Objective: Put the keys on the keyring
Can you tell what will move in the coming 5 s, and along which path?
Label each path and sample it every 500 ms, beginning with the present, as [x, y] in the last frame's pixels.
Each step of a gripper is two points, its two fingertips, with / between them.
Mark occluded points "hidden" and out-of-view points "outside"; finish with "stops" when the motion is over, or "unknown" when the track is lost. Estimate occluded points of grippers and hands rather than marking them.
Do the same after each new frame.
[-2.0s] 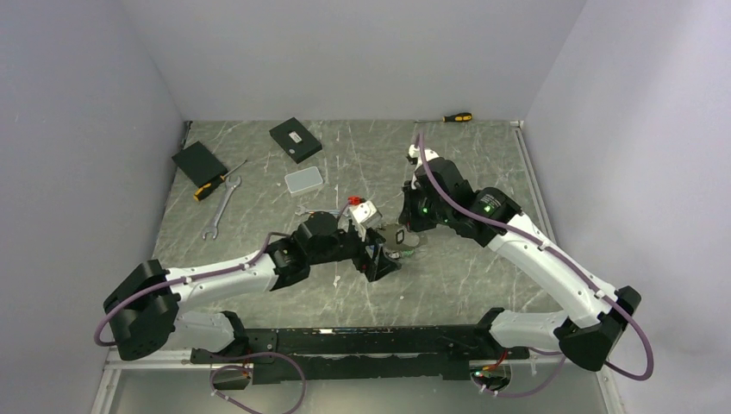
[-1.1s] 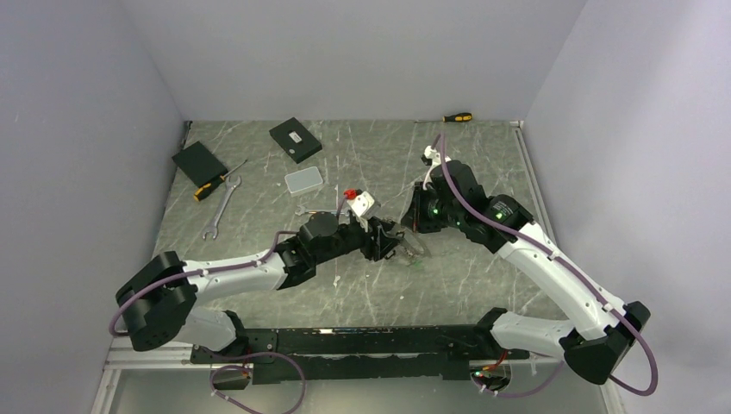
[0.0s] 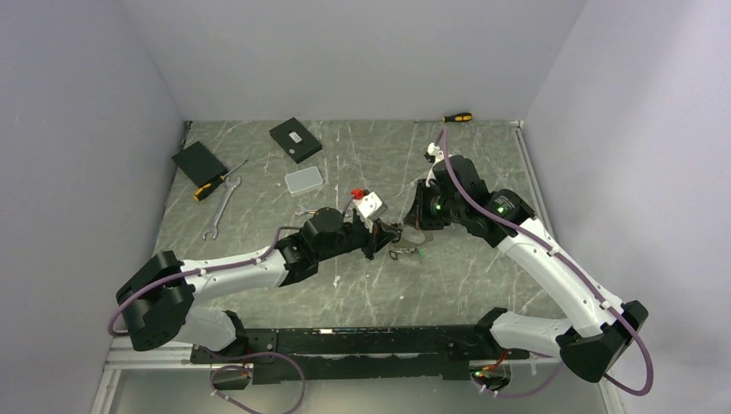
large flat metal keyring: [410, 237] [408, 234] [407, 242] [407, 240] [407, 241] [406, 246] [405, 247] [403, 240] [398, 239] [396, 243] [400, 251]
key with black tag: [394, 254] [390, 236] [389, 234] [389, 236] [388, 240] [388, 244] [388, 251] [393, 262] [389, 265] [396, 268] [399, 279]
key with green tag: [420, 254] [414, 251] [409, 264] [407, 261] [408, 264] [407, 267] [407, 268] [405, 259] [405, 263] [408, 267] [411, 277]
key with blue tag: hidden hidden hidden [375, 242] hidden hidden hidden [375, 255] [375, 257] [377, 251] [375, 260]
robot's left gripper: [398, 233]/[398, 233] [392, 229]/[392, 229] [370, 228]/[381, 246] [352, 219]/[371, 253] [375, 216]/[391, 250] [386, 216]/[398, 249] [390, 214]/[400, 241] [397, 230]/[397, 231] [393, 228]/[394, 229] [394, 223]/[394, 223] [397, 234]/[397, 235]
robot's right gripper: [407, 220]/[407, 220] [404, 221]/[404, 221] [402, 224]/[402, 224] [403, 223]/[403, 223] [401, 225]/[401, 225] [401, 229]/[401, 229] [401, 232]/[401, 232] [398, 228]/[399, 228] [392, 225]/[405, 221] [391, 235]/[401, 228] [399, 246]/[405, 232]

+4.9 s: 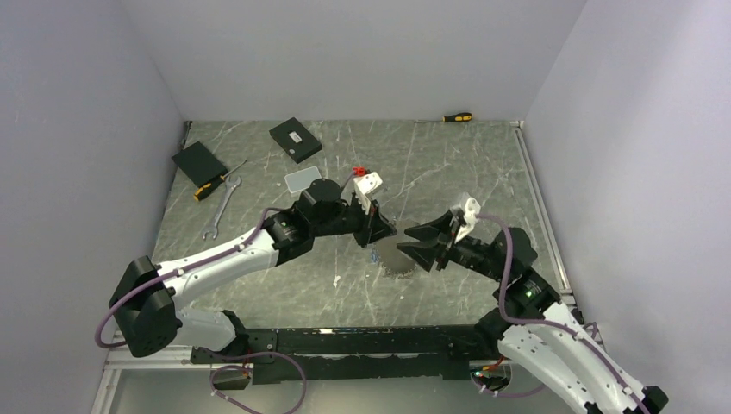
large flat metal keyring: [399, 248] [404, 261] [405, 262] [405, 264] [404, 264] [401, 263] [398, 260] [396, 260] [396, 260] [394, 258] [391, 254]
key with black tag: [399, 274] [401, 291] [404, 299] [407, 303] [401, 294] [400, 297] [399, 296] [398, 294] stops
key with green tag: [410, 273] [412, 290] [415, 295] [417, 298] [410, 293] [409, 294] [407, 292] [405, 291] [405, 288] [405, 286] [402, 282]
key with blue tag: [373, 257] [378, 270] [375, 273] [373, 276] [376, 272] [373, 274] [368, 275] [365, 274] [367, 271] stops
robot's left gripper: [395, 229]/[396, 230] [399, 241]/[400, 242] [400, 243]/[401, 243] [400, 245]/[400, 246] [398, 246]/[398, 247] [396, 245]/[396, 246] [393, 244]/[394, 245] [393, 239]/[394, 240] stops
robot's right gripper: [397, 243]/[404, 230] [399, 241]/[403, 232] [397, 240]/[400, 233] [396, 237]/[398, 233] [395, 236]/[395, 236] [396, 232]/[396, 232] [395, 229]/[398, 225] [391, 231]/[400, 222] [390, 228]/[395, 224] [392, 226]/[393, 226] [400, 222]/[400, 222]

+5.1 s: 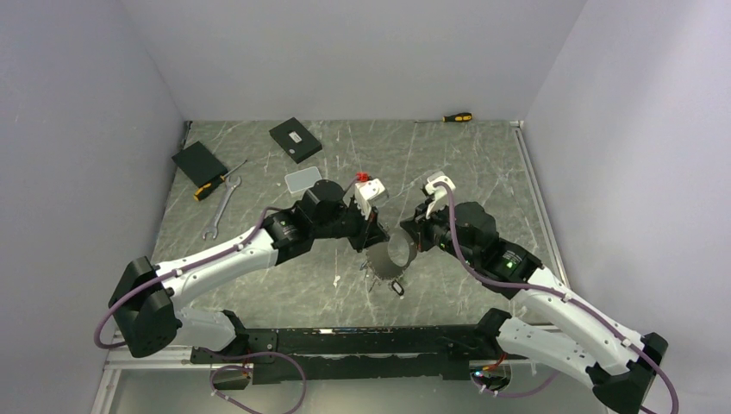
large flat metal keyring: [391, 253] [390, 252] [390, 252] [391, 252] [391, 251] [391, 247] [391, 240] [391, 235] [387, 243] [392, 267] [398, 267]
key with black tag: [397, 288] [396, 284] [397, 283] [397, 283] [397, 283] [395, 279] [390, 271] [385, 263] [383, 261] [390, 285] [393, 291]
key with green tag: [401, 281] [405, 280] [406, 279] [406, 279] [406, 278] [405, 275] [400, 269] [396, 262] [395, 256] [401, 290] [402, 294]
robot's left gripper: [388, 235]/[388, 236] [386, 236]/[386, 237] [387, 235]/[388, 236] [387, 236]/[388, 236] [388, 236]/[388, 237] [387, 236]/[387, 237] [387, 231]/[388, 232] [386, 230]/[386, 232] [388, 236]/[389, 238] [392, 254]/[392, 256] [394, 255]/[394, 257]
robot's right gripper: [402, 222]/[402, 222] [395, 222]/[401, 218] [385, 224]/[394, 220] [384, 224]/[388, 222] [387, 223]/[388, 223] [387, 224]/[387, 224] [392, 220]/[392, 220] [391, 220]/[391, 219] [394, 226]/[403, 219] [389, 252]/[399, 224] [389, 251]/[392, 235]

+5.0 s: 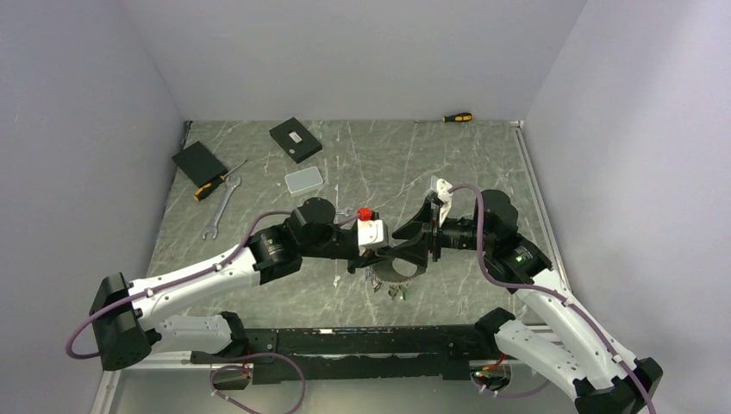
large flat metal keyring: [399, 266] [398, 265] [401, 262] [405, 252] [408, 242] [399, 266] [396, 274] [395, 274] [394, 274] [393, 273] [391, 266]
key with black tag: [393, 292] [397, 285] [398, 283] [403, 273] [405, 263] [421, 267] hidden hidden hidden hidden hidden
key with green tag: [402, 294] [403, 284] [406, 282] [410, 273] [415, 265] [429, 274] hidden hidden hidden hidden hidden
key with blue tag: [369, 277] [368, 274] [370, 271] [372, 262] [375, 251] [368, 254] [365, 255] [365, 254] [363, 254] hidden hidden
robot's left gripper: [394, 254]/[394, 257] [394, 252]/[394, 254] [395, 249]/[395, 251] [396, 237]/[396, 240] [398, 217]/[402, 228] [391, 222]/[393, 227] [360, 230]/[375, 250] [331, 258]/[350, 271] [319, 252]/[340, 263] [317, 249]/[338, 260] [312, 250]/[333, 260]
robot's right gripper: [389, 251]/[392, 235] [390, 246]/[391, 242] [392, 242]/[392, 241] [394, 229]/[395, 228] [393, 213]/[395, 213] [400, 204]/[400, 204] [401, 230]/[415, 228] [381, 279]/[399, 271] [371, 291]/[387, 280] [370, 300]/[383, 285] [375, 284]/[377, 282]

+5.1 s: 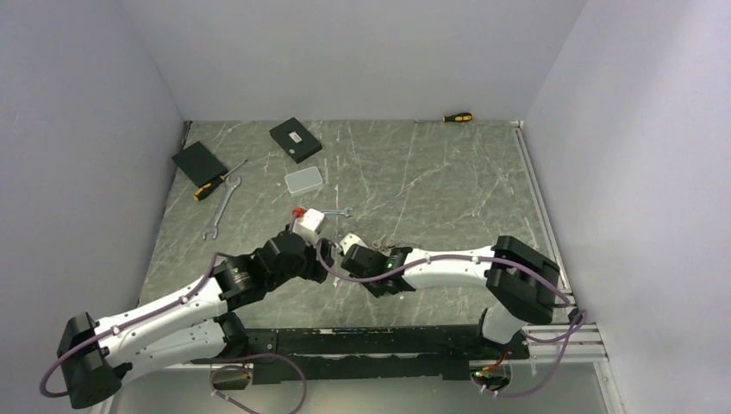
large flat metal keyring: [391, 264] [397, 247] [398, 226] [388, 225] [388, 224] [388, 224] [386, 224] [380, 225] [365, 235] [349, 246] [331, 274]
key with black tag: hidden hidden [370, 258] [367, 257] [370, 254] [371, 250] [368, 248] [354, 247] hidden hidden [305, 328]
key with blue tag: hidden hidden hidden hidden hidden hidden hidden hidden hidden [332, 263] [307, 308]
robot's left gripper: [311, 250]/[332, 260] [323, 254]/[340, 268] [342, 259]/[357, 282] [353, 246]/[369, 275] [364, 237]/[378, 264] [376, 241]/[380, 250] [373, 250]/[373, 250] [357, 251]/[357, 251] [343, 243]/[343, 243] [338, 239]/[338, 239] [336, 249]/[336, 249]
robot's right gripper: [376, 283]/[377, 282] [378, 260]/[379, 259] [375, 243]/[376, 242] [375, 239]/[377, 238] [377, 239]/[378, 238] [377, 239]/[378, 238] [378, 237]/[379, 236] [372, 240]/[374, 239] [367, 249]/[379, 237] [363, 258]/[374, 238] [359, 258]/[368, 234]

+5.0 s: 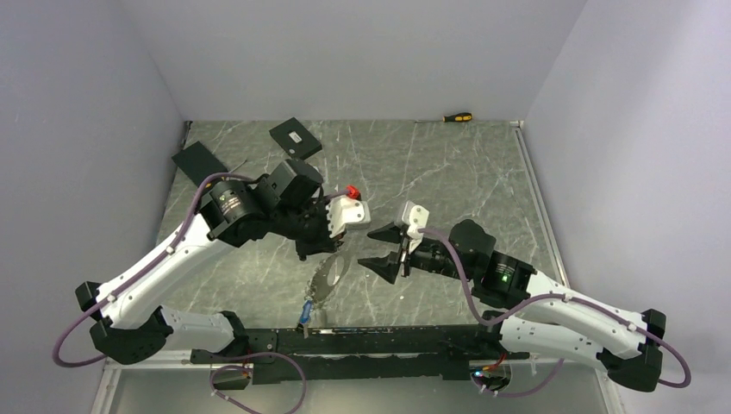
large flat metal keyring: [329, 277] [354, 257] [336, 278] [352, 273] [338, 284] [354, 276] [351, 269] [356, 269] [367, 268] [371, 258] [380, 254]
key with black tag: [305, 328] hidden [309, 312] [351, 293] [315, 310] [364, 296] [365, 285] [362, 287] [362, 294] [361, 288] [408, 295]
key with green tag: hidden hidden [329, 309] [360, 294] [340, 309] [391, 301] hidden [375, 284] [384, 293] [383, 293] [416, 289]
key with blue tag: [305, 312] hidden [298, 303] hidden [310, 301] [332, 292] [325, 285] [332, 278] [339, 278] [345, 266] [362, 266]
robot's left gripper: [336, 249]/[336, 249] [336, 256]/[336, 256] [337, 259]/[337, 259] [335, 264]/[335, 264] [335, 269]/[335, 269] [334, 270]/[334, 270] [333, 270]/[333, 270] [336, 262]/[336, 262] [340, 258]/[340, 258] [343, 236]/[343, 236] [354, 227]/[354, 227]
robot's right gripper: [358, 259]/[367, 235] [357, 266]/[363, 238] [354, 267]/[361, 240] [350, 265]/[353, 244] [340, 273]/[339, 261] [338, 274]/[337, 270] [337, 272]/[337, 270] [347, 259]/[347, 257] [353, 249]/[353, 247] [357, 226]/[358, 225] [367, 213]/[367, 212]

